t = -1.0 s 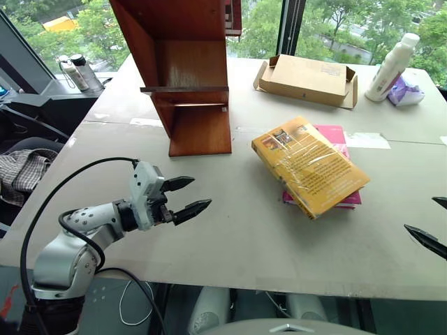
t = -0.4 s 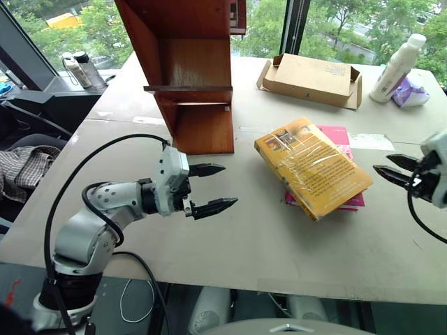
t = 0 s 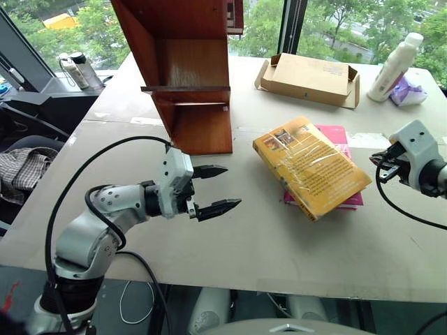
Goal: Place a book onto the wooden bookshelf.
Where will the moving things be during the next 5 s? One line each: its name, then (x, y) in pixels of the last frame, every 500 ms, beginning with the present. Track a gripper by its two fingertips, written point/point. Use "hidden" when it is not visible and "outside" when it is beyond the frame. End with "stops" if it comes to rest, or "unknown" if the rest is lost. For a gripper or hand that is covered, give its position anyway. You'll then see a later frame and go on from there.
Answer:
yellow book: (311, 167) (307, 166) (288, 177) (289, 178) (291, 178) (295, 177) (281, 169) (313, 73) (280, 63) (230, 67) (197, 74)
pink book: (320, 167) (316, 165) (302, 172) (304, 172) (305, 172) (309, 172) (306, 172) (307, 172) (304, 171) (299, 170) (295, 168)
left gripper: (228, 170)/(242, 200) (226, 174)/(240, 204) (223, 177)/(239, 207) (229, 184)/(240, 191) (242, 187)/(246, 172) (273, 179)/(279, 164) (261, 170)/(263, 161) (281, 81)/(288, 91) (256, 71)/(262, 71) (219, 71)/(221, 61) (193, 75)/(193, 60)
right gripper: (372, 154)/(369, 158) (342, 149)/(344, 156) (325, 158)/(327, 163) (364, 166)/(358, 187) (397, 178)/(386, 217) (391, 174)/(379, 214) (373, 163)/(360, 200) (386, 119)/(367, 149) (379, 105)/(361, 136) (371, 96)/(352, 128) (366, 91)/(347, 124)

